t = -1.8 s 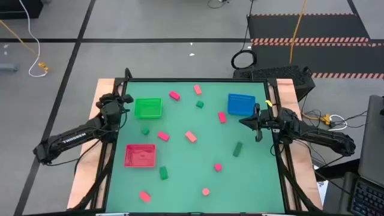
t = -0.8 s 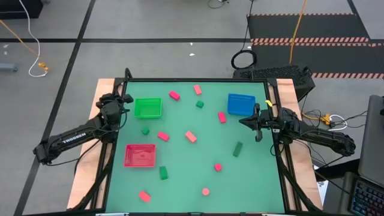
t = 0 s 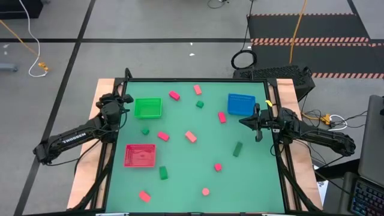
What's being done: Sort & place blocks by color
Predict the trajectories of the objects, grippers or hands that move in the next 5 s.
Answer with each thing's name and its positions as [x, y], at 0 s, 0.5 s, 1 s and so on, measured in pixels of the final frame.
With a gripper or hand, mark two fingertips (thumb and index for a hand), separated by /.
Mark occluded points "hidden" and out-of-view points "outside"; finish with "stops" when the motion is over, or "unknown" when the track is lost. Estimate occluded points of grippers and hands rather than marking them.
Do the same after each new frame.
robot's left gripper: [117, 89]/[117, 89] [117, 89]/[117, 89] [117, 89]/[117, 89] [117, 89]/[117, 89] [117, 89]/[117, 89] [117, 89]/[117, 89] [120, 89]/[121, 89] [148, 103]/[148, 103] [152, 112]/[152, 113] [153, 113]/[153, 114] [151, 109]/[151, 110]

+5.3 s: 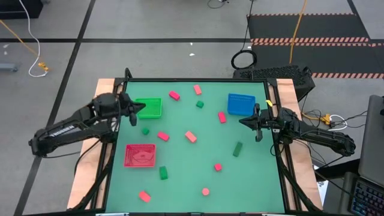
robot's left gripper: [146, 104]/[146, 105] [150, 105]/[153, 111] [147, 118]/[152, 125] [144, 121]/[148, 127] [145, 124]/[148, 131] [150, 123]/[153, 130] [173, 99]/[176, 108] [181, 87]/[183, 96] [174, 91]/[176, 101] [171, 92]/[173, 101] [171, 94]/[173, 103]
robot's right gripper: [239, 122]/[239, 122] [239, 122]/[239, 122] [239, 122]/[239, 122] [239, 122]/[239, 122] [239, 122]/[239, 122] [244, 116]/[244, 116] [239, 104]/[240, 100] [221, 96]/[225, 89] [209, 108]/[213, 100] [221, 131]/[227, 126] [236, 145]/[244, 143]

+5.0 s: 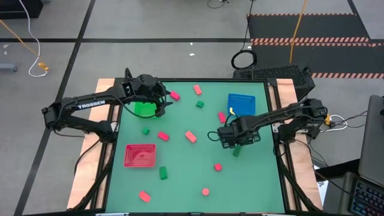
long dark green block: [238, 149] [240, 149] [240, 149] [239, 147] [238, 119] [239, 105] [239, 105] [239, 104] [239, 104] hidden hidden
robot's left gripper: [171, 94]/[173, 103] [172, 97]/[173, 107] [172, 97]/[173, 107] [172, 97]/[174, 106] [175, 95]/[176, 105] [175, 95]/[176, 104] [175, 95]/[176, 104] [175, 95]/[176, 104] [174, 93]/[176, 103] [175, 89]/[177, 99] [170, 85]/[173, 93]
robot's right gripper: [235, 145]/[244, 144] [236, 148]/[244, 148] [239, 148]/[243, 147] [238, 148]/[240, 147] [236, 113]/[238, 113] [243, 102]/[245, 101] [241, 102]/[244, 101] [225, 95]/[229, 92] [205, 100]/[207, 96] [197, 101]/[199, 97] [198, 104]/[200, 99]

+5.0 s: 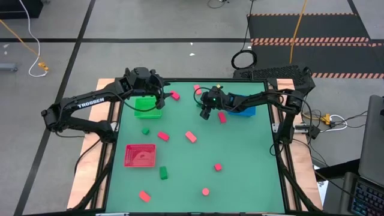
small green cube: [200, 104] [200, 104] [200, 104] [200, 104] [201, 104] hidden hidden hidden hidden [232, 109] [232, 109]
robot's right gripper: [198, 104]/[200, 99] [198, 105]/[200, 101] [198, 104]/[201, 98] [197, 104]/[202, 96] [199, 101]/[201, 98] [219, 95]/[223, 92] [236, 102]/[240, 100] [235, 101]/[245, 97] [244, 101]/[254, 99] [242, 101]/[251, 99] [241, 100]/[250, 99]

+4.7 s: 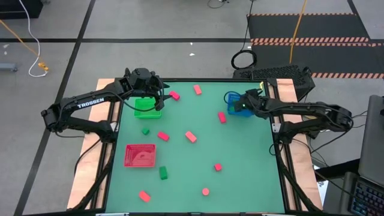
robot's right gripper: [241, 100]/[250, 99] [241, 101]/[250, 99] [242, 99]/[251, 98] [240, 98]/[248, 97] [235, 98]/[243, 96] [232, 102]/[239, 99] [231, 104]/[239, 101] [229, 105]/[237, 102] [229, 104]/[236, 101] [218, 100]/[225, 95] [191, 101]/[196, 93]

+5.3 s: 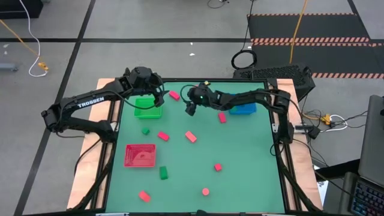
red rectangular block: [175, 95] [175, 95] [175, 95] [175, 95] [175, 95] [175, 96] [176, 97] [168, 89] [152, 99] [145, 108] [145, 108]
hand on the left: outside outside [146, 215]/[149, 208] [148, 215]/[152, 205] [152, 215]/[157, 202] [155, 215]/[161, 200] [155, 215]/[160, 205] outside outside outside outside
robot's left gripper: [165, 82]/[169, 91] [164, 79]/[168, 88] [175, 82]/[177, 90] [170, 85]/[170, 93] [174, 89]/[171, 96] [175, 90]/[172, 97] [173, 94]/[172, 98] [163, 87]/[163, 91] [147, 100]/[147, 104] [145, 102]/[145, 111] [152, 103]/[153, 115]
robot's right gripper: [183, 100]/[188, 92] [180, 97]/[185, 89] [203, 104]/[207, 95] [219, 117]/[222, 108] [222, 119]/[225, 111] stops

